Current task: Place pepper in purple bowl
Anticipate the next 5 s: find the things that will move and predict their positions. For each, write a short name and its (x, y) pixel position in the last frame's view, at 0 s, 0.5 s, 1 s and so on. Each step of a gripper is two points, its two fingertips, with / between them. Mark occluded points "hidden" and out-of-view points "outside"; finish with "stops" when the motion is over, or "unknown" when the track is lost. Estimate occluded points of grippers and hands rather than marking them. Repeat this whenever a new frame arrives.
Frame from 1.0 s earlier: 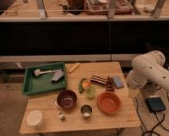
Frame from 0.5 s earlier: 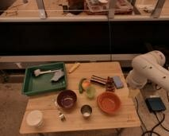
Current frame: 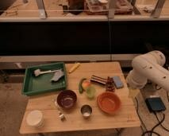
robot's right gripper: (131, 97)/(126, 81) (130, 97)/(126, 81) (130, 97)/(126, 81) (130, 95)/(125, 79) (115, 82)/(106, 67) (105, 74)/(93, 63) (104, 73)/(91, 64) (99, 68)/(85, 64) (95, 71)/(81, 70) (90, 76)/(77, 76) (86, 78)/(73, 78)

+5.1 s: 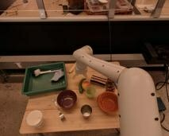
green pepper: (82, 85) (82, 85) (82, 85) (82, 86) (81, 86) (78, 86) (77, 83) (78, 81) (76, 90) (72, 97) (68, 97)
robot's right gripper: (86, 78)/(73, 78) (84, 79)/(72, 80) (86, 80)/(73, 81) (83, 82)/(73, 82) (82, 84)/(72, 85) (77, 84)/(75, 84) (76, 81)/(74, 81) (77, 76)/(75, 76) (79, 86)/(72, 87) (71, 92)/(64, 93) (71, 91)/(58, 93)

